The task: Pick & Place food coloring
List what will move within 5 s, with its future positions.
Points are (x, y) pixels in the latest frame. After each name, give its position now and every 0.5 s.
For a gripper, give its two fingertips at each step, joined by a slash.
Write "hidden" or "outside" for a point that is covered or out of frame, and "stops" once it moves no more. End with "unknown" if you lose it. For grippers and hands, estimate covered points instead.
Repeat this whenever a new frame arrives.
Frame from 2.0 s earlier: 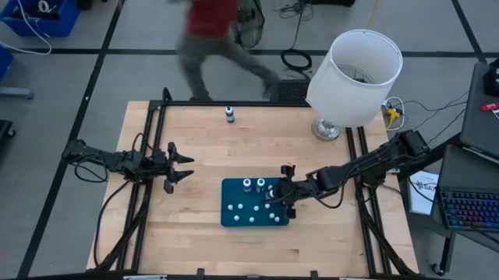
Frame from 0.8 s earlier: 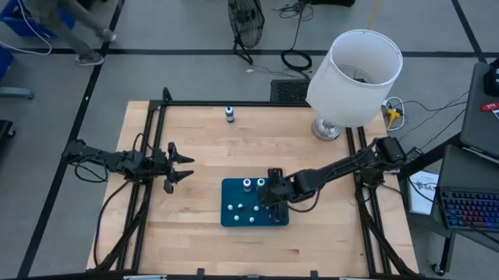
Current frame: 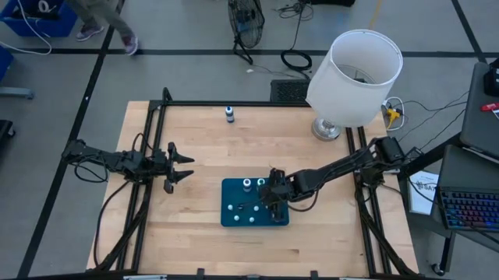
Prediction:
robot's left gripper: (195, 160)/(195, 171) (195, 160)/(195, 171) (195, 160)/(195, 171) (195, 160)/(195, 171) (195, 160)/(195, 171) (195, 160)/(195, 171) (195, 160)/(195, 171) (194, 158)/(193, 168) (187, 132)/(191, 139) (211, 101)/(218, 105) (228, 101)/(236, 104)
robot's right gripper: (266, 203)/(266, 192) (265, 200)/(266, 188) (271, 184)/(272, 171) (303, 175)/(303, 162) (308, 174)/(309, 163) (313, 172)/(312, 160) (310, 168)/(311, 156) stops

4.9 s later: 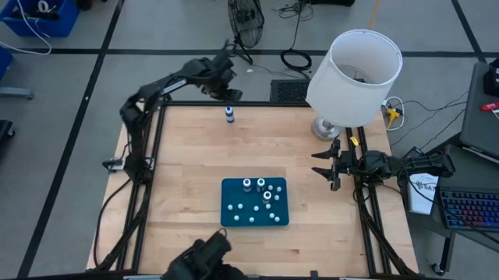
blue food coloring bottle: (229, 114) (229, 114) (229, 114) (229, 114) (229, 114) (229, 116) (221, 137) hidden hidden hidden hidden
robot's left gripper: (226, 100)/(234, 103) (226, 104)/(234, 110) (225, 107)/(232, 112) (225, 111)/(232, 116) (224, 111)/(231, 116) (224, 113)/(228, 117) (222, 136)/(225, 142) (221, 175)/(224, 182) (228, 190)/(230, 197) (229, 186)/(232, 197) (225, 177)/(231, 197)

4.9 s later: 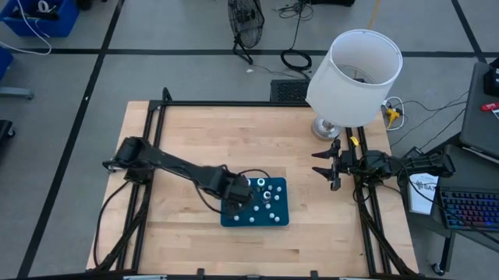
robot's left gripper: (227, 182)/(232, 201) (206, 154)/(209, 177) (183, 135)/(182, 161) (186, 121)/(192, 146) (164, 122)/(166, 147) (181, 136)/(182, 160) (192, 143)/(193, 165) (195, 142)/(197, 162) stops

